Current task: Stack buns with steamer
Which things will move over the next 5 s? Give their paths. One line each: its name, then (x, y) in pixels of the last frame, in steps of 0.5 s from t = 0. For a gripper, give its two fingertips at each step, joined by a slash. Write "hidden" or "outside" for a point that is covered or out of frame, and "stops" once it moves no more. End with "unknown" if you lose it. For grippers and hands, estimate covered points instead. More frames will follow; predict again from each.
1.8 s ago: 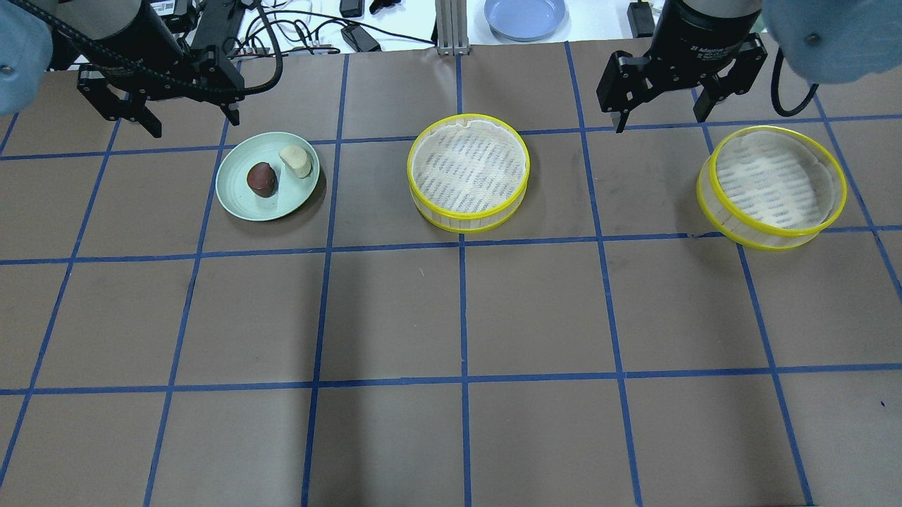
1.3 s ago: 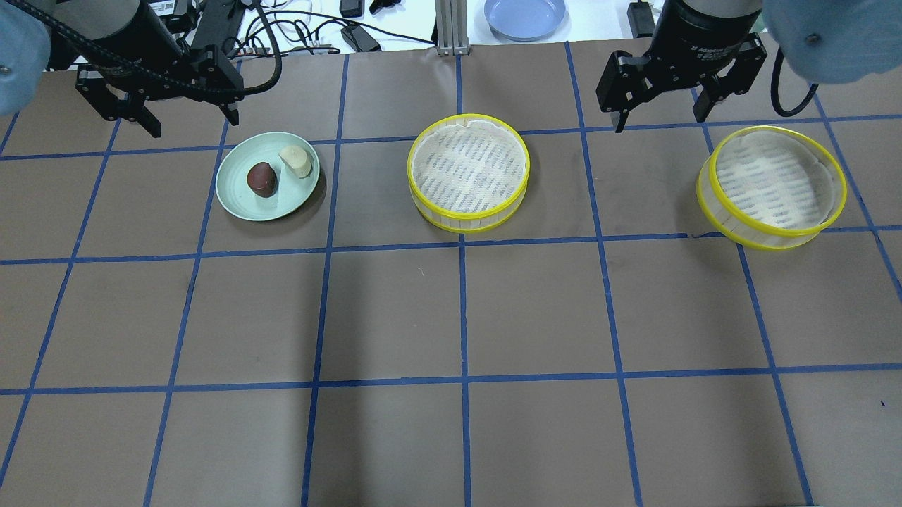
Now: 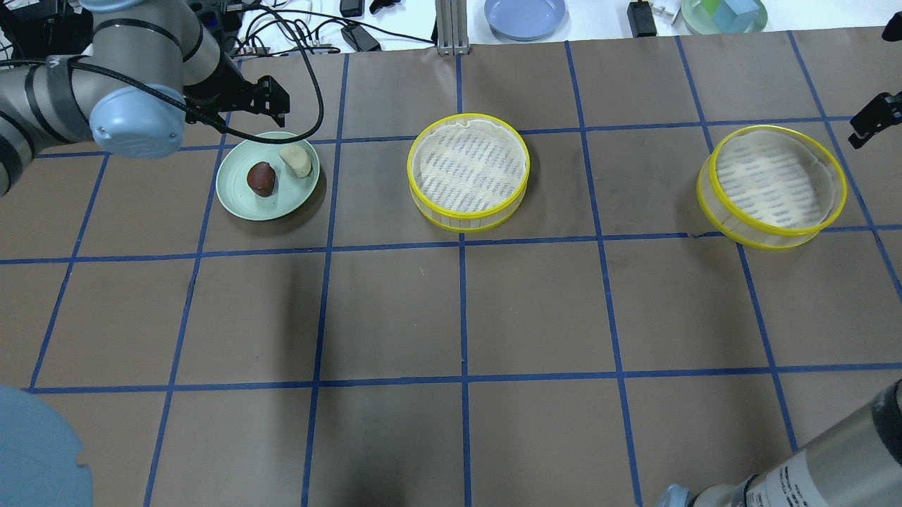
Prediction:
white bun: (295, 159) (295, 159) (295, 159) (293, 158) (292, 149) (334, 127) (398, 121) (419, 145) (439, 169) (455, 187) hidden
yellow-rimmed steamer basket: (771, 187) (771, 187) (771, 187) (773, 187) (778, 182) (772, 167) (746, 154) (699, 144) (651, 133) (602, 127) (547, 132)
robot's left gripper: (227, 129)/(281, 123) (257, 141)/(305, 136) (273, 152)/(315, 148) (287, 153)/(305, 151) (285, 136)/(288, 135) (324, 101)/(328, 100) (413, 113)/(416, 111) (444, 164)/(447, 162) (429, 169)/(458, 154) (362, 139)/(409, 125) (261, 131)/(310, 130)
robot's right gripper: (854, 144)/outside (821, 171)/(868, 161) (807, 183)/(843, 177) (821, 182)/(825, 181) (831, 170)/(835, 169) (826, 154)/(831, 153) (814, 145)/(819, 145) (788, 133)/(793, 132) (739, 128)/(745, 128) (666, 129)/(671, 130) (574, 140)/(579, 141)

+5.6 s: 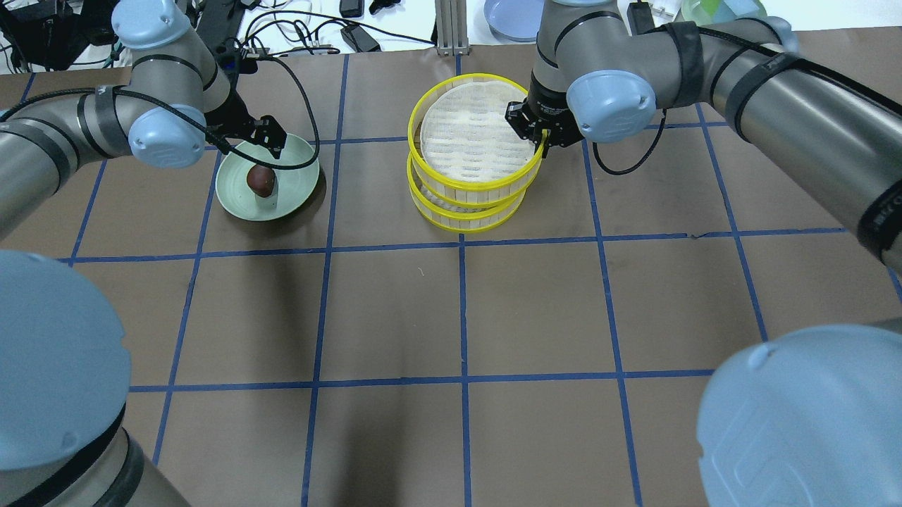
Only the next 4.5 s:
brown bun: (261, 179) (263, 170) (266, 160) (310, 138) (369, 111) (411, 116) (423, 139) (425, 158) stops
robot's left gripper: (232, 161)/(277, 166) (244, 171)/(284, 176) (262, 164)/(272, 165) (297, 125)/(304, 123) (368, 101)/(372, 98) (410, 113)/(415, 110) (413, 134)/(436, 116) (404, 141)/(447, 109) (329, 133)/(382, 116) (246, 128)/(310, 125)
robot's right gripper: (532, 158)/(537, 159) (529, 161)/(533, 162) (528, 165)/(532, 166) (528, 168)/(532, 170) (524, 168)/(534, 171) (510, 159)/(547, 170) (534, 136)/(590, 144) (591, 119)/(661, 118) (604, 125)/(679, 121) (607, 127)/(681, 118)

